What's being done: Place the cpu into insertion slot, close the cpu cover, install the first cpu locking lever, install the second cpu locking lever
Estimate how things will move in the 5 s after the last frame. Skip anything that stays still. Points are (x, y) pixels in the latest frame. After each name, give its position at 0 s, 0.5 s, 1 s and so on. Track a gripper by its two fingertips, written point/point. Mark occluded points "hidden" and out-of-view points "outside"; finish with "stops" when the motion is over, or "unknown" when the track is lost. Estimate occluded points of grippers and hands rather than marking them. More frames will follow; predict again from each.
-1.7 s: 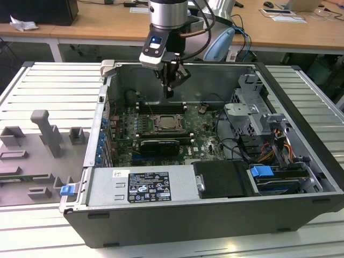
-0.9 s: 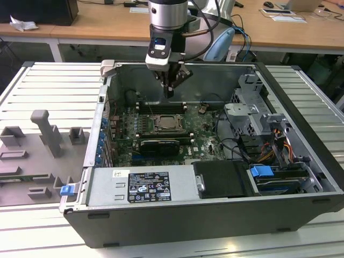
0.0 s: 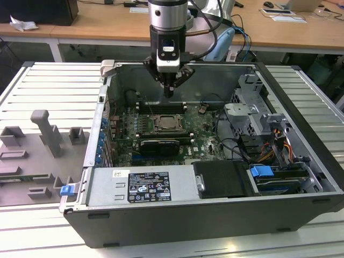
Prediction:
gripper: (169, 98)/(169, 98) (169, 98)/(168, 98) (168, 98)/(168, 98) (166, 98)/(166, 98) (166, 98)/(166, 98) (166, 98)/(165, 98) (165, 98)/(165, 98) (165, 98)/(165, 98) (165, 98)/(165, 98) (163, 98)/(163, 98) (159, 100)/(159, 100)

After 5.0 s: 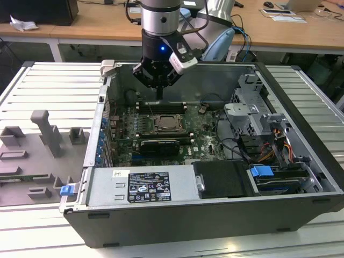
gripper: (159, 100)/(159, 100) (156, 102)/(156, 102) (154, 102)/(154, 102) (151, 102)/(150, 102) (148, 102)/(148, 102) (146, 103)/(146, 103) (143, 103)/(143, 103) stops

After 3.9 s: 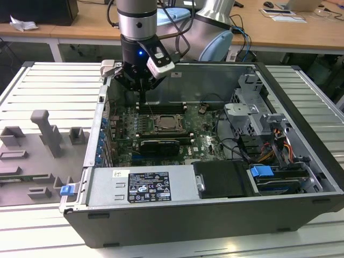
metal cpu locking lever: (150, 108) (150, 108) (150, 108) (150, 108) (150, 108) (150, 108) (151, 107) (153, 107) (154, 107) (161, 109) (164, 110)
gripper: (143, 103)/(143, 103) (143, 103)/(143, 103) (143, 103)/(143, 103) (142, 104)/(142, 104) (142, 105)/(142, 105) (142, 102)/(142, 102) (145, 102)/(145, 102) (150, 102)/(150, 102) (151, 103)/(151, 103) (155, 104)/(155, 104) (157, 104)/(157, 104)

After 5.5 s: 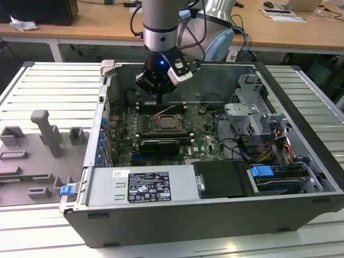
gripper: (159, 104)/(159, 104) (161, 106)/(161, 106) (163, 107)/(163, 107) (165, 108)/(165, 108) (167, 108)/(167, 108) (169, 108)/(169, 108) (169, 108)/(169, 108) (170, 109)/(170, 109) (171, 110)/(171, 110) (172, 112)/(172, 112) (172, 113)/(172, 113)

